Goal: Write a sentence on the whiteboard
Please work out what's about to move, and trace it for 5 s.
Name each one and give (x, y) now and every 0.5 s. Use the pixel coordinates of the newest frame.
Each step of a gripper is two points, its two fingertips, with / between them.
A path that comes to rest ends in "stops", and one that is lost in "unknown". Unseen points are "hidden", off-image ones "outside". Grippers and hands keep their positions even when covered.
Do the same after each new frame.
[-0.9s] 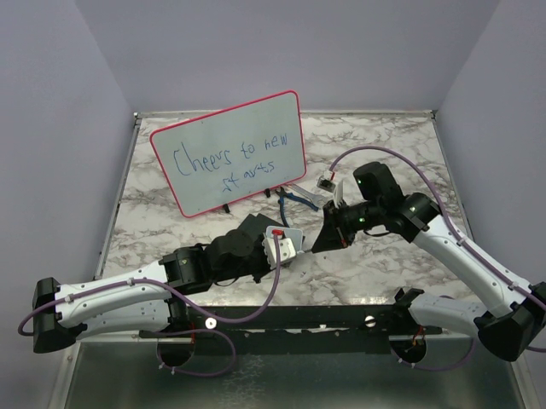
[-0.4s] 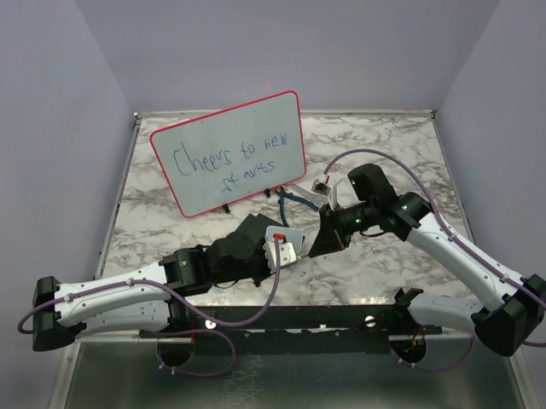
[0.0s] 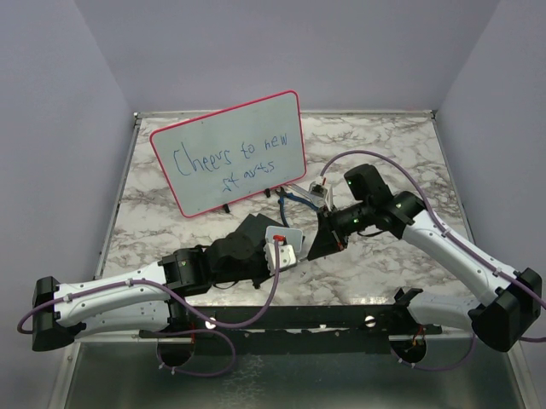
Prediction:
white marker with blue cap: (305, 258) (303, 259) (301, 262) (299, 266) (297, 269) hidden hidden hidden (310, 235) (349, 208) (347, 200)
robot's left gripper: (287, 265)/(287, 266) (286, 266)/(286, 267) (287, 267)/(287, 269) (285, 268)/(286, 270) (280, 273)/(281, 274) (273, 278)/(274, 279) (269, 281)/(269, 282) (275, 256)/(281, 269) (268, 229)/(288, 258) (237, 194)/(266, 205) (217, 185)/(247, 190)
robot's right gripper: (308, 257)/(308, 256) (307, 257)/(307, 257) (305, 261)/(305, 260) (302, 263)/(303, 262) (297, 269)/(297, 268) (288, 275)/(288, 274) (282, 278)/(283, 277) (285, 268)/(286, 267) (309, 237)/(311, 236) (353, 208)/(355, 208) (348, 197)/(350, 197)

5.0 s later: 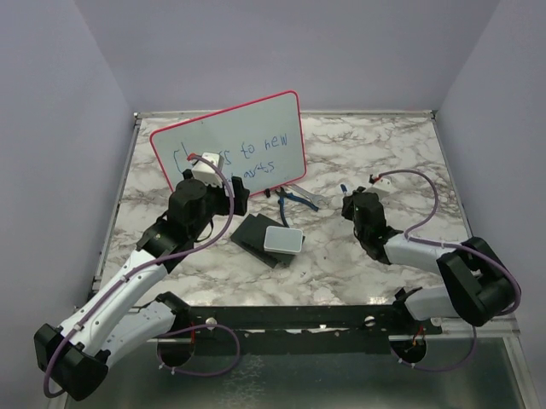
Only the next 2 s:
white marker with blue cap: (347, 200) (342, 207) (334, 209) stops
robot's left gripper: (217, 184)/(247, 190) (214, 184)/(245, 189) (213, 184)/(243, 187) (193, 181)/(223, 178) (148, 179)/(180, 168)
robot's right gripper: (347, 197)/(349, 198) (342, 200)/(346, 202) (339, 198)/(352, 204) (347, 176)/(373, 185) (383, 168)/(414, 176)

